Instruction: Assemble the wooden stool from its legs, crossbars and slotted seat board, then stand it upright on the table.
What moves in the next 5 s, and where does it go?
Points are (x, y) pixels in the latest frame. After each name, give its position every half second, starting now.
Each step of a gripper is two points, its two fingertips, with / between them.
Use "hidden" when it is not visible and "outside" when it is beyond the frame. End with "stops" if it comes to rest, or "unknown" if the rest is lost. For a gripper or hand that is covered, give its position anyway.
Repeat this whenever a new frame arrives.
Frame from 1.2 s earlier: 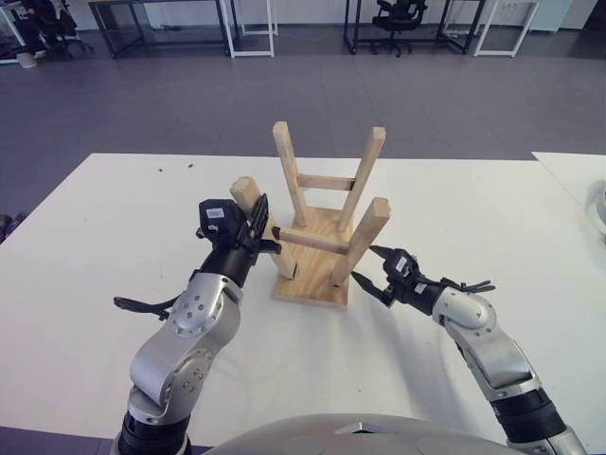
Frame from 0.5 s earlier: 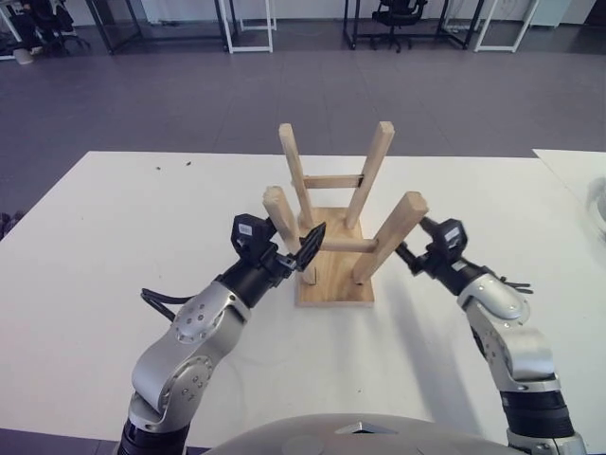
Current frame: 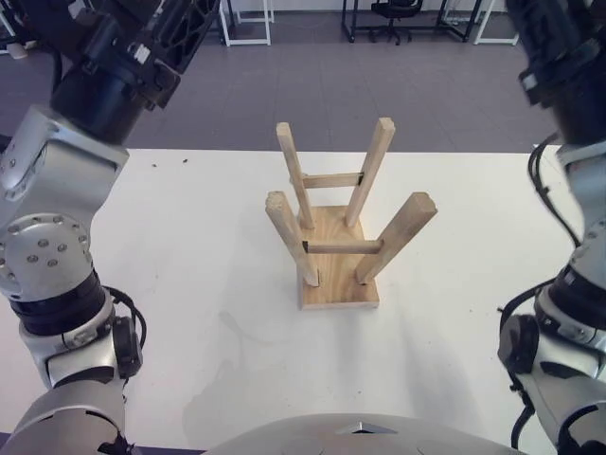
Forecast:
wooden stool: (341, 225) (341, 225) (341, 225) (341, 225) (308, 264) (318, 254) (335, 245) (334, 251) (333, 255) (330, 255) (328, 248)
left gripper: outside (313, 152)/(276, 140) (255, 136)/(221, 131) (197, 119)/(167, 121) (217, 310)/(193, 284) (244, 289)/(225, 264) (263, 299)/(235, 278) (258, 290)/(231, 261) (258, 297)/(239, 260) (268, 310)/(258, 277) (266, 279)/(258, 268)
right gripper: outside (395, 146)/(423, 141) (386, 173)/(410, 168) (378, 200)/(398, 195) (384, 319)/(395, 295) (381, 288)/(394, 269) (398, 296)/(419, 282) (411, 285)/(431, 265) (410, 290)/(425, 261) (389, 304)/(400, 274) (389, 289)/(399, 271)

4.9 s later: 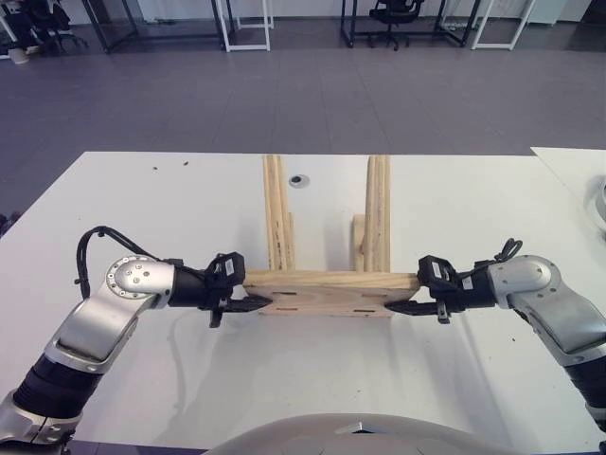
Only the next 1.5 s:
wooden stool: (329, 255) (320, 221) (315, 238) (310, 255)
left gripper: (274, 300)/(265, 285) (234, 195)/(227, 201) (208, 193)/(188, 197) (181, 191)/(148, 192)
right gripper: (383, 305)/(394, 283) (412, 222)/(419, 224) (429, 216)/(446, 219) (445, 211)/(474, 214)

